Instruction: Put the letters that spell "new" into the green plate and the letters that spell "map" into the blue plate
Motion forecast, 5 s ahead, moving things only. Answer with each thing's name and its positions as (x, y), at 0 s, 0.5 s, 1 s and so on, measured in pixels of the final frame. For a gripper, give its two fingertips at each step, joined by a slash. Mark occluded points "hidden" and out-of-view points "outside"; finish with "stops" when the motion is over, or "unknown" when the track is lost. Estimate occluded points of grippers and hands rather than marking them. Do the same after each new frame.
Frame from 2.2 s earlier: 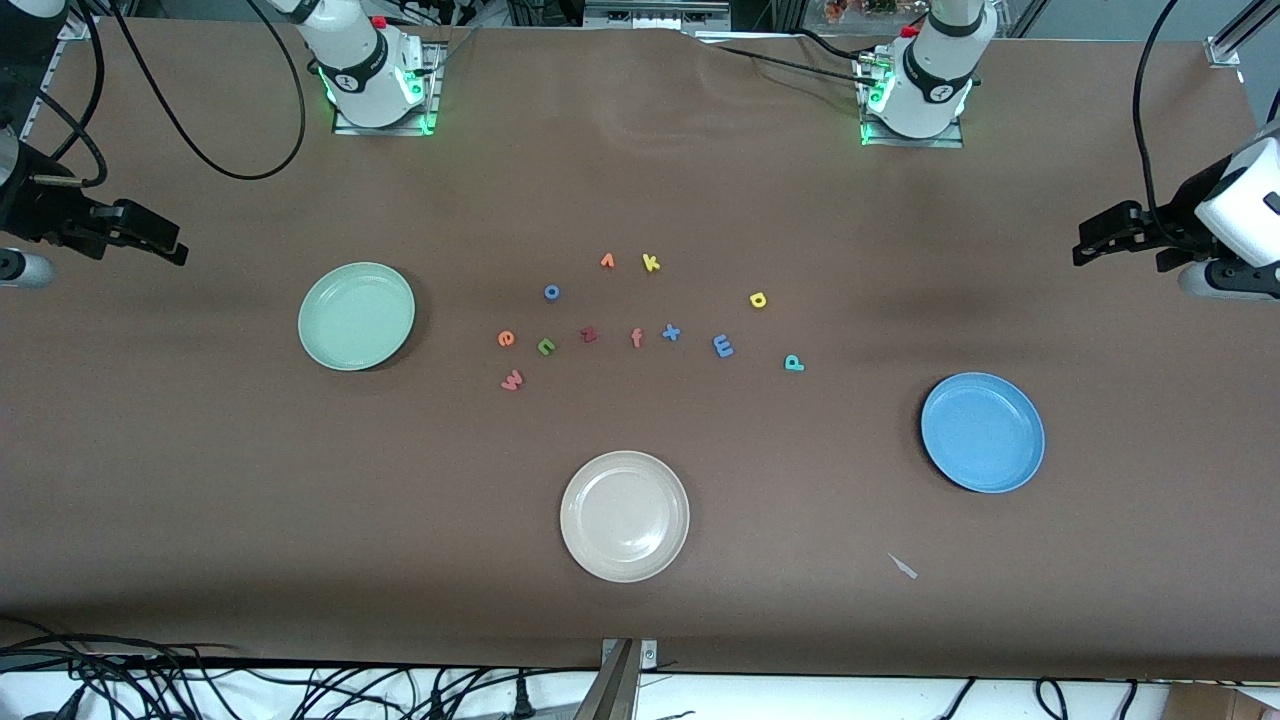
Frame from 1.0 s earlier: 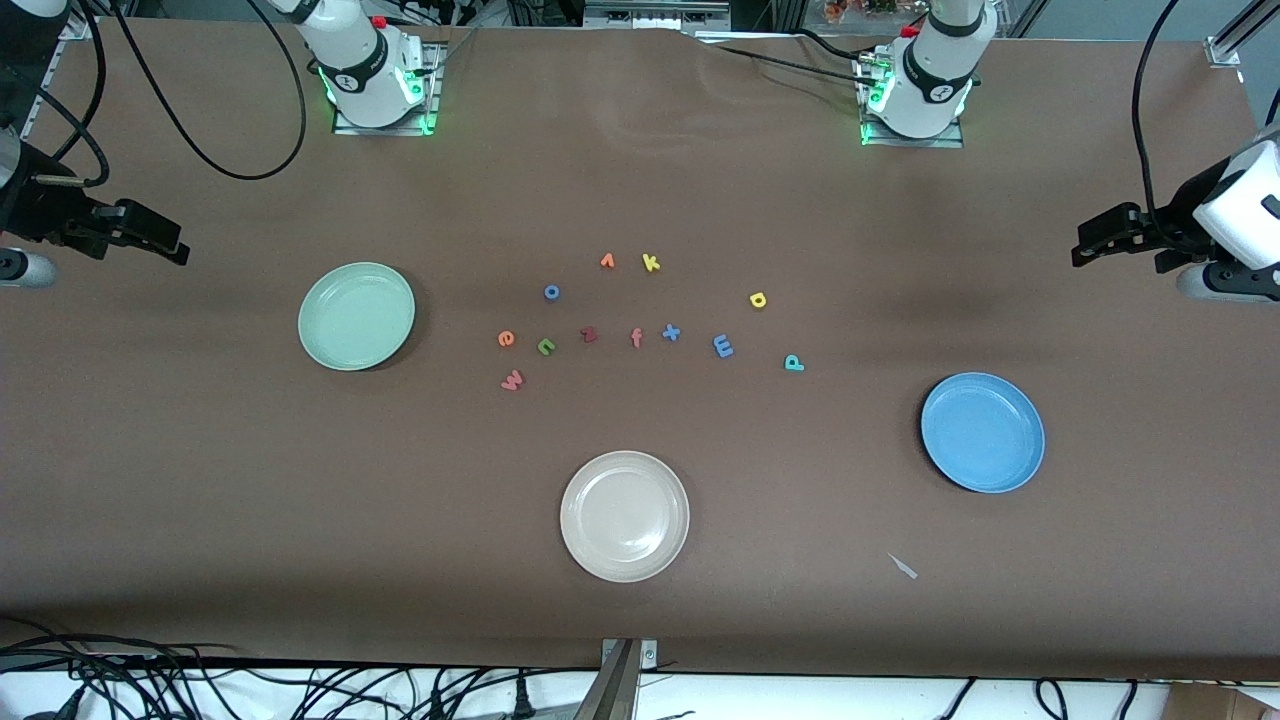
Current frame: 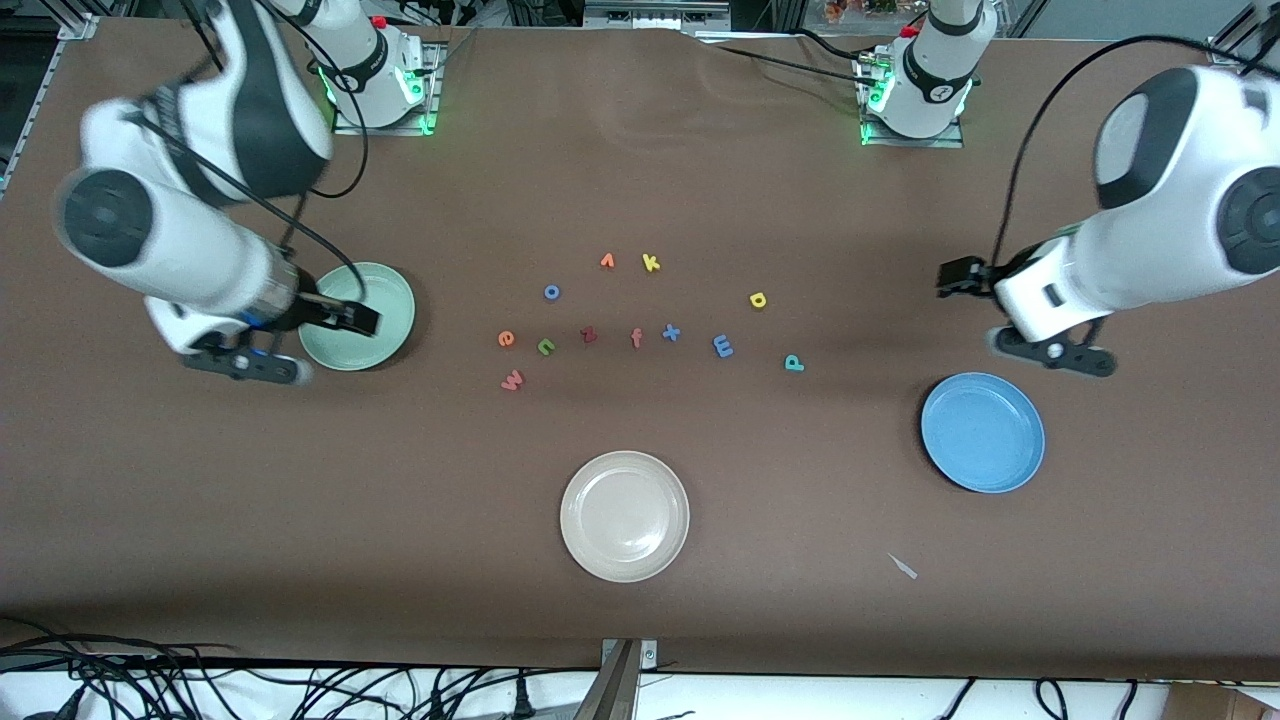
red letter w: (512, 380) (512, 380) (512, 380) (512, 380) (512, 380) hidden hidden (370, 318) hidden hidden (370, 318)
robot's left gripper: (944, 289)/(1009, 306) (848, 317)/(910, 327) (774, 316)/(831, 316) (743, 301)/(795, 296) (735, 311)/(785, 305) (738, 309)/(780, 304) (740, 305)/(773, 301) (745, 304)/(763, 302) (752, 301)/(767, 299) (809, 322)/(825, 323) (917, 361)/(934, 364)
robot's right gripper: (303, 318)/(368, 329) (437, 352)/(484, 382) (480, 365)/(516, 399) (494, 365)/(524, 393) (508, 376)/(521, 388) (465, 371)/(477, 381) (364, 341)/(379, 347) (359, 314)/(373, 319) (345, 316)/(390, 330) (427, 327)/(472, 353) (485, 334)/(514, 371)

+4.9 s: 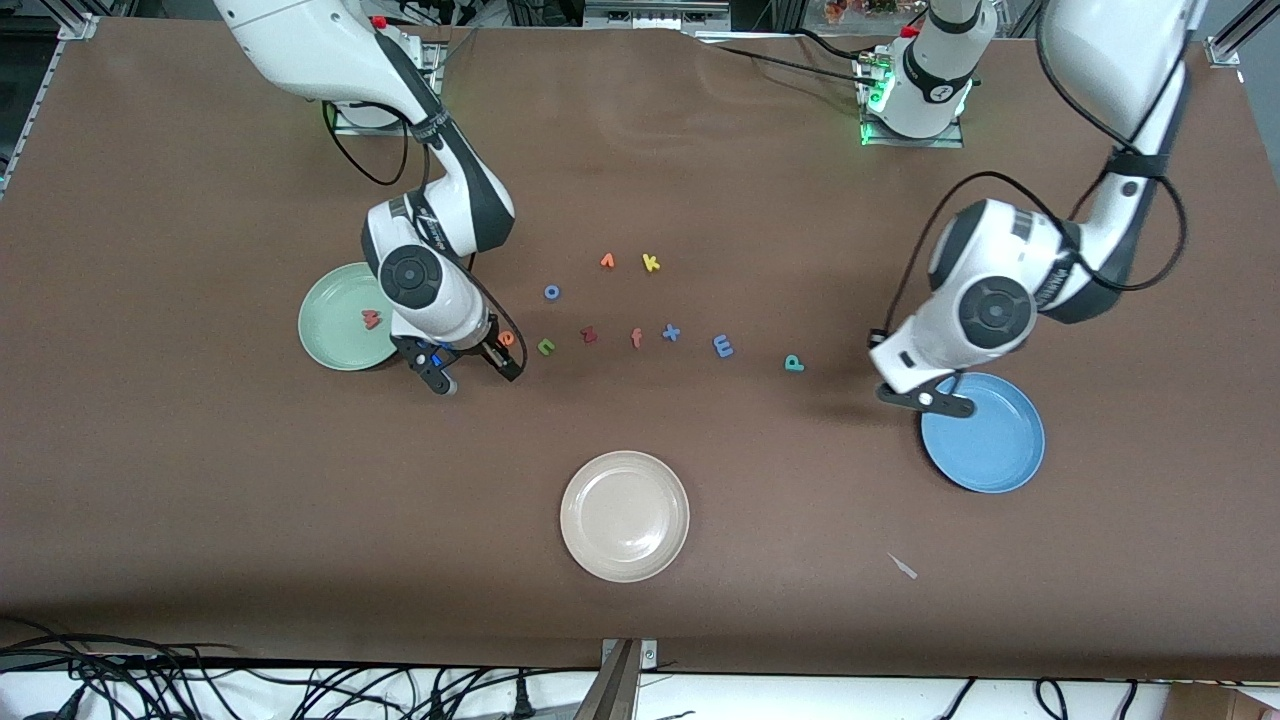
orange letter e: (506, 338) hidden hidden hidden hidden hidden hidden (326, 322) stops
robot's left gripper: (892, 353)/(909, 356) (953, 391)/(969, 396) (955, 413)/(1002, 429) (870, 392)/(925, 400) (799, 372)/(850, 373) (775, 358)/(823, 356) (778, 361)/(809, 359) (785, 363)/(804, 362) (787, 365)/(806, 365) (852, 382)/(872, 384) (946, 392)/(966, 398)
robot's right gripper: (478, 332)/(510, 369) (495, 327)/(519, 363) (504, 335)/(513, 349) (463, 338)/(473, 349) (356, 327)/(369, 335) (313, 313)/(339, 326) (396, 332)/(445, 351) (496, 346)/(532, 372) (525, 342)/(556, 367) (534, 342)/(556, 360) (541, 346)/(552, 355)

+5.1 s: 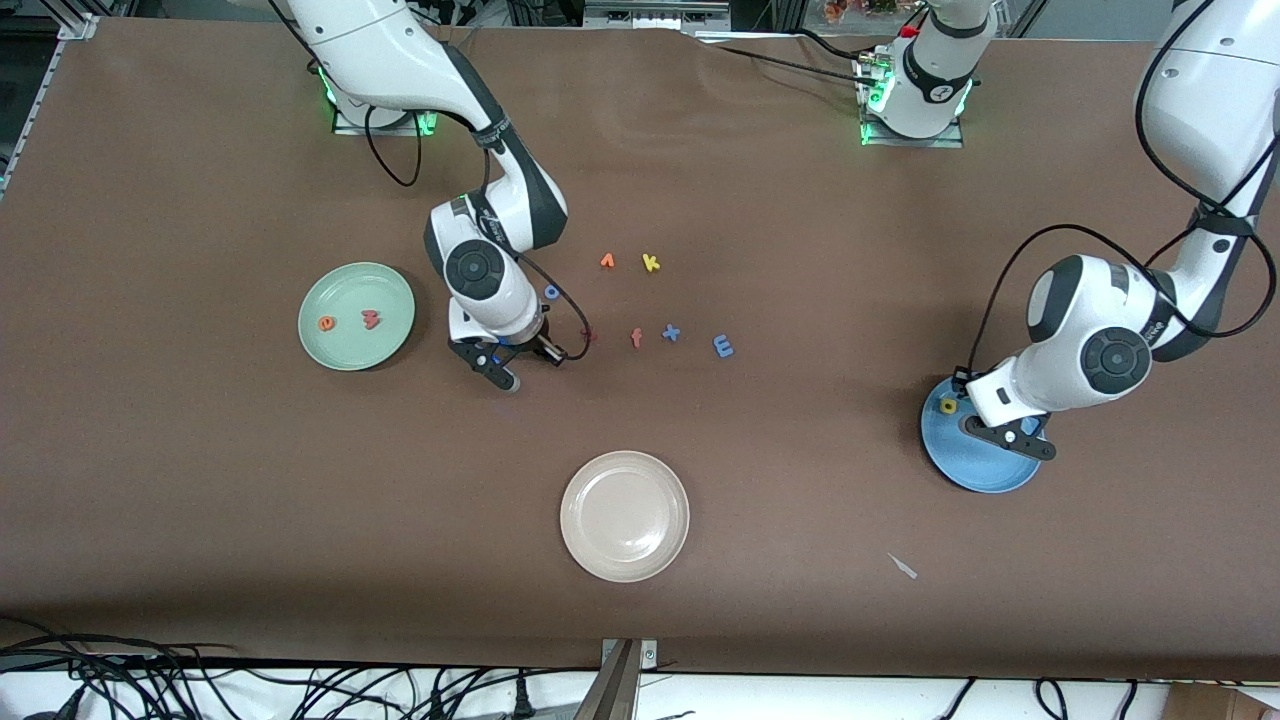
robot's left gripper: (962, 394)/(982, 401) (934, 402)/(986, 418) (810, 370)/(864, 378) (738, 353)/(789, 344) (705, 345)/(752, 329) (700, 342)/(737, 329) (709, 341)/(723, 336) (712, 344)/(725, 340) (761, 362)/(776, 359) (866, 380)/(882, 382) (952, 389)/(967, 395)
robot's right gripper: (537, 347)/(547, 356) (428, 338)/(442, 344) (347, 307)/(361, 311) (326, 300)/(359, 308) (285, 309)/(343, 317) (195, 283)/(267, 290) (146, 276)/(220, 283) (104, 237)/(181, 245) (105, 246)/(181, 253) stops

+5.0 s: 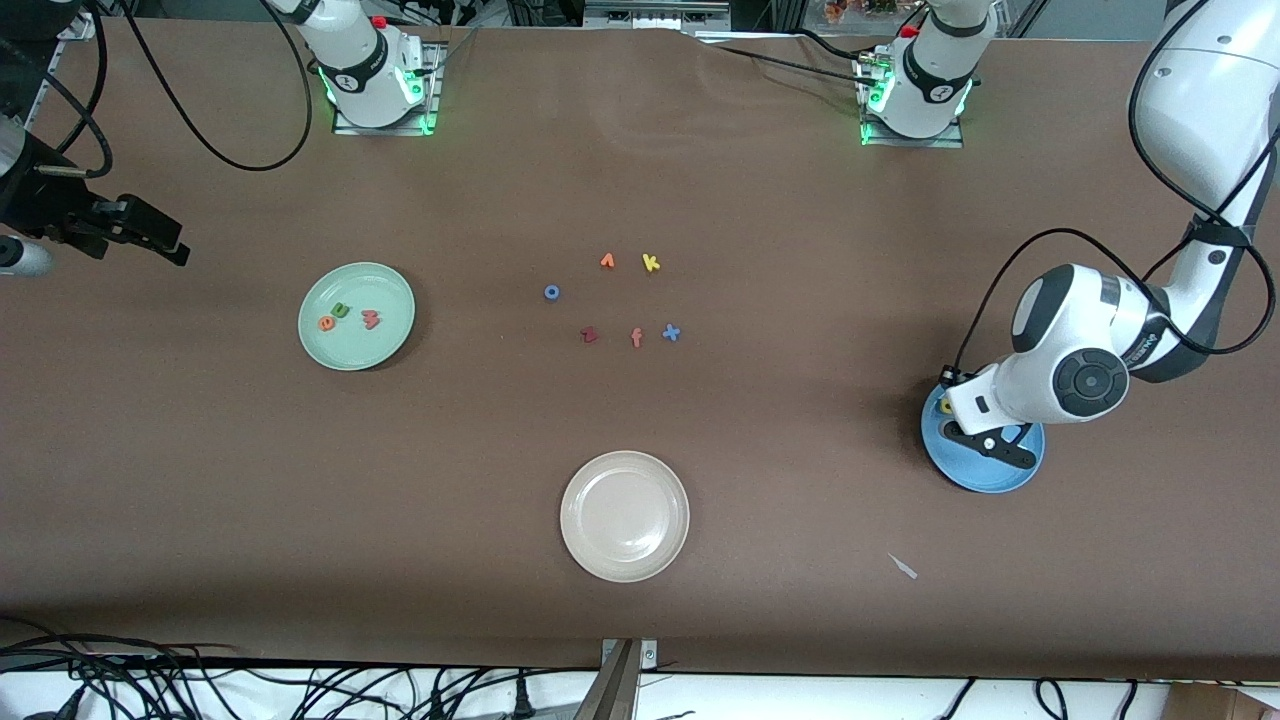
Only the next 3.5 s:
robot's left gripper: (956, 389)/(971, 396) (961, 398)/(1007, 419) (996, 373)/(1057, 395) (1035, 349)/(1100, 365) (1085, 315)/(1159, 322) (1094, 263)/(1179, 271) stops

